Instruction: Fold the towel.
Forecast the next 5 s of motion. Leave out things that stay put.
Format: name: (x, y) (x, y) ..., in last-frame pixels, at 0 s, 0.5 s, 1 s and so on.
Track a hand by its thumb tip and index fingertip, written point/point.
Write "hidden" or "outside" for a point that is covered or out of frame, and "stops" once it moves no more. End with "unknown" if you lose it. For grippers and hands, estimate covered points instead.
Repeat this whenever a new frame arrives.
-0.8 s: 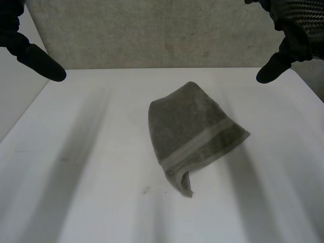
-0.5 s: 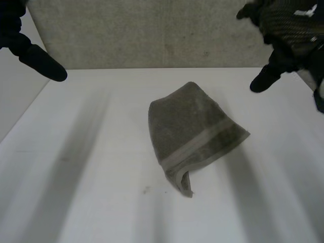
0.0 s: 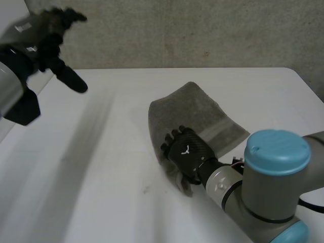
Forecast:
gray towel: (191, 132) (190, 131) (203, 107) (215, 83) (191, 109) (167, 135) (146, 156) (141, 155) (146, 154) (149, 154) (152, 154)
left robot hand: (85, 90)/(85, 19) (104, 136)/(107, 86) (148, 143)/(151, 96) (191, 150)/(194, 105) (166, 151)/(170, 118) (140, 152)/(146, 130) (117, 151)/(124, 137) (107, 139)/(111, 126) (87, 149)/(99, 113) (78, 197)/(95, 160) (75, 192)/(89, 165)
right robot hand: (182, 176)/(165, 155) (171, 171)/(156, 157) outside outside outside outside (226, 153)/(220, 143) (221, 164)/(208, 151) (239, 145)/(234, 133) (243, 147)/(240, 135) (247, 154)/(243, 142)

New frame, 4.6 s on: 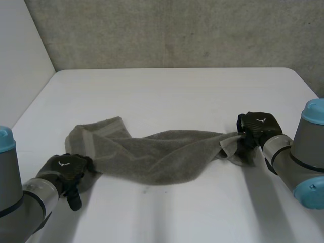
gray towel: (149, 154) (153, 154) (157, 154) (160, 150) (163, 139) (166, 128) (168, 126) (163, 125) (169, 146) (164, 135) (168, 51)
left robot hand: (76, 208)/(95, 172) (75, 188)/(88, 163) (73, 169)/(81, 154) (74, 155)/(78, 146) (77, 148)/(82, 140) (81, 141)/(86, 133) (77, 133)/(82, 125) (69, 124)/(74, 116) (57, 163)/(63, 156) (65, 127)/(70, 119) (65, 34)/(70, 26)
right robot hand: (242, 149)/(240, 137) (249, 155)/(244, 143) (255, 161)/(247, 150) (255, 164)/(245, 151) (246, 163)/(235, 144) (237, 162)/(224, 138) (227, 165)/(212, 148) (239, 136)/(232, 121) (277, 163)/(269, 152) (275, 121)/(266, 111) (293, 23)/(283, 20)

